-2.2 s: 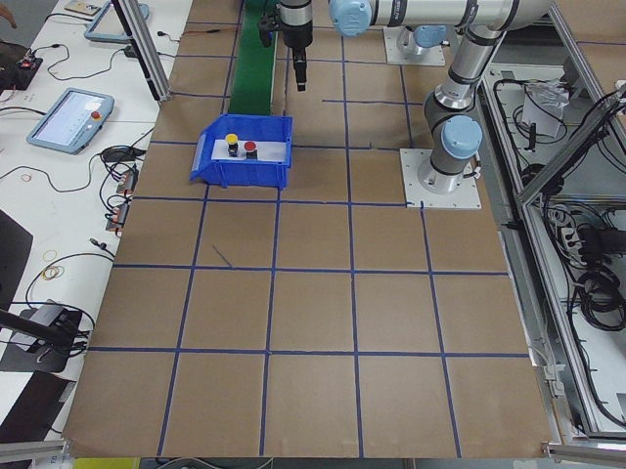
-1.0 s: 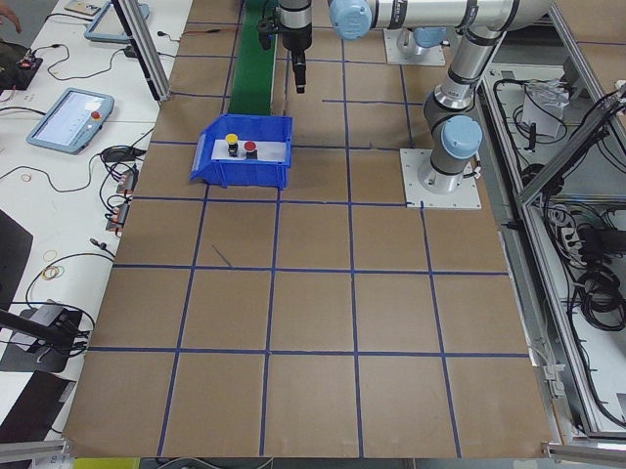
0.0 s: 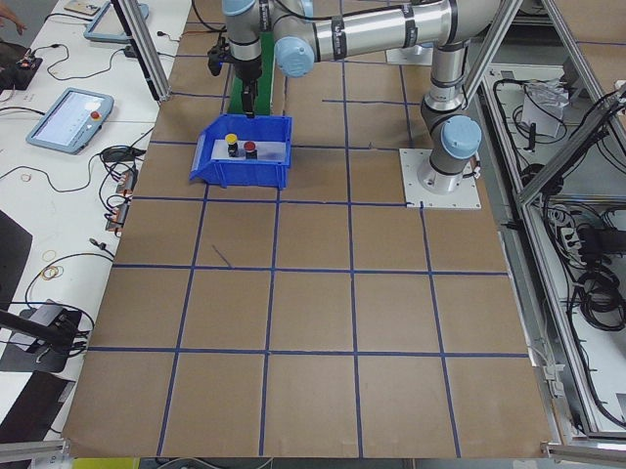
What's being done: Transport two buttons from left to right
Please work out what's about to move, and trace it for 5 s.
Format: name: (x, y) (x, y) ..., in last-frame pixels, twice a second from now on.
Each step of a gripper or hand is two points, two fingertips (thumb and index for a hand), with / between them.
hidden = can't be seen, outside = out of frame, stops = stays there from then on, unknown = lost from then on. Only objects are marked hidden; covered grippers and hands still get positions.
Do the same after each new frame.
red push button: (250, 150) (250, 150) (250, 150) (250, 150) (251, 148) (255, 133) (257, 118) (253, 101) (250, 89) (248, 93) (246, 98)
human hand: (17, 27)/(25, 27) (15, 26)/(22, 31) (14, 26)/(21, 34) (15, 26)/(23, 32) (14, 25)/(22, 32) (10, 27)/(17, 34) (7, 29)/(13, 35) outside outside outside (12, 23)/(19, 32)
robot's left gripper: (258, 116)/(260, 95) (236, 144)/(241, 123) (249, 157)/(252, 136) (251, 158)/(253, 140) (245, 154)/(247, 144) (245, 146)/(246, 137) (254, 120)/(254, 110) (253, 93)/(253, 83) (241, 94)/(241, 85) (241, 99)/(241, 90) (243, 99)/(242, 87)

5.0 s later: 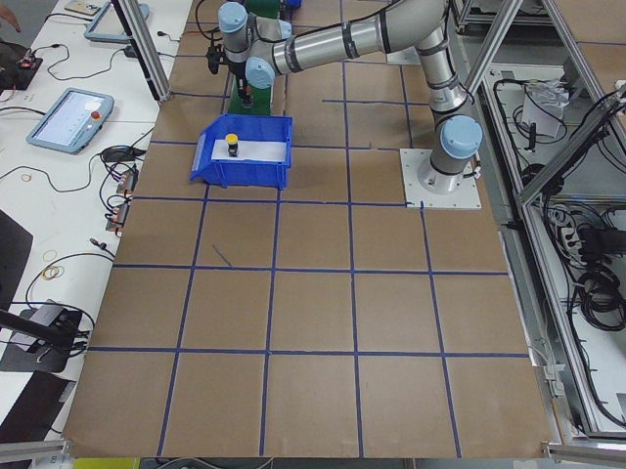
red push button: (246, 98) (246, 95) (246, 93) hidden hidden hidden hidden hidden hidden hidden (249, 72)
robot's left gripper: (243, 99)/(242, 88) (242, 91)/(241, 70) (236, 120)/(236, 97) (231, 148)/(235, 126) (229, 157)/(233, 136) (228, 155)/(233, 134) (225, 146)/(230, 126) (225, 147)/(230, 128) (224, 146)/(228, 128) (225, 148)/(228, 129) (228, 151)/(231, 133)

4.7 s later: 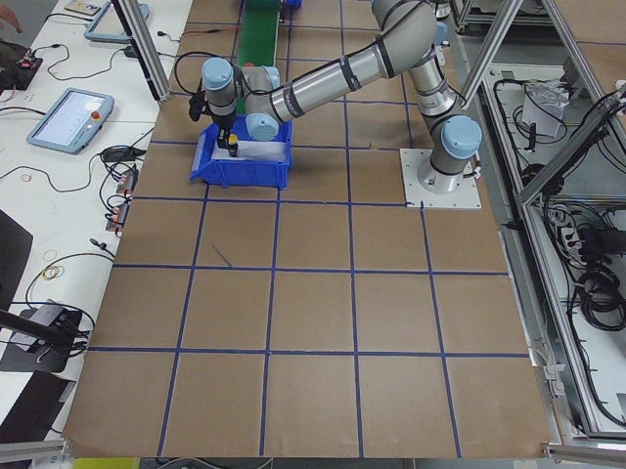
red push button: (248, 73) (249, 71) hidden hidden hidden hidden hidden hidden hidden (252, 55) (252, 53)
yellow push button: (232, 145) (232, 145) (231, 141) (239, 115) (248, 91) (248, 94) (249, 98) (250, 98) (250, 96) stops
robot's left gripper: (226, 149)/(229, 130) (228, 151)/(231, 135) (227, 144)/(229, 134) (238, 118)/(239, 108) (246, 84)/(246, 75) (246, 91)/(246, 81) (245, 100)/(246, 91) (246, 103)/(248, 87) (247, 98)/(250, 78) (275, 91)/(275, 71) (290, 90)/(288, 70)

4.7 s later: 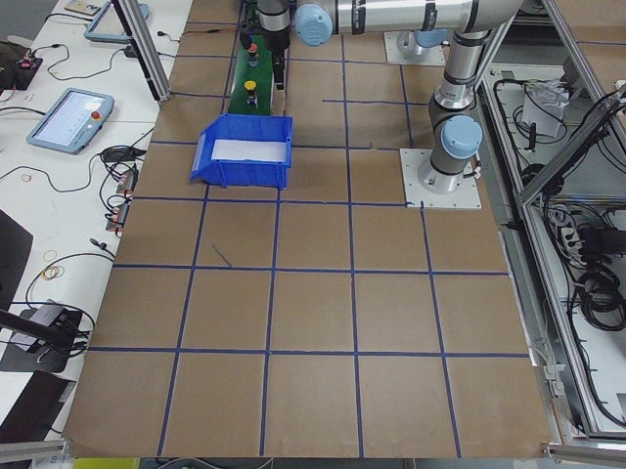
red push button: (252, 55) (252, 52) (253, 50) (253, 48) (253, 47) (253, 45) (254, 43) (254, 42) (254, 40) stops
yellow push button: (250, 93) (251, 90) (251, 87) (251, 85) (252, 83) (252, 81) (253, 78) (253, 76) (253, 74) stops

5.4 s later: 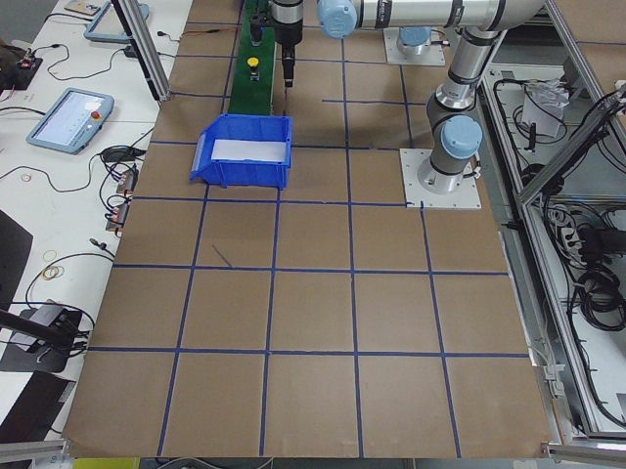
yellow push button: (253, 68) (254, 66) (254, 64) (254, 62) (254, 60) (255, 59) (255, 57) (255, 55) stops
robot's right gripper: outside outside (270, 4)/(250, 1) (269, 6)/(249, 2) stops

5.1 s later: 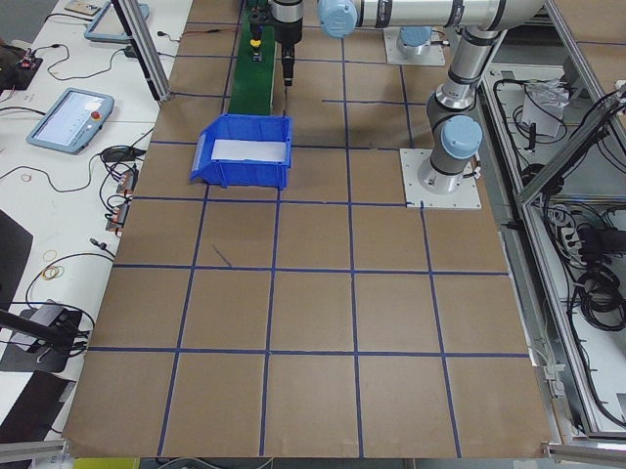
yellow push button: (256, 50) (256, 48) (256, 46) (257, 45) (257, 43) (257, 41) (258, 39) (258, 37) stops
robot's right gripper: (267, 8)/(247, 6) (267, 9)/(247, 6) (267, 9)/(248, 7) (267, 10)/(248, 7) (267, 10)/(248, 8) (265, 11)/(251, 9) (260, 7)/(252, 6) outside outside outside outside

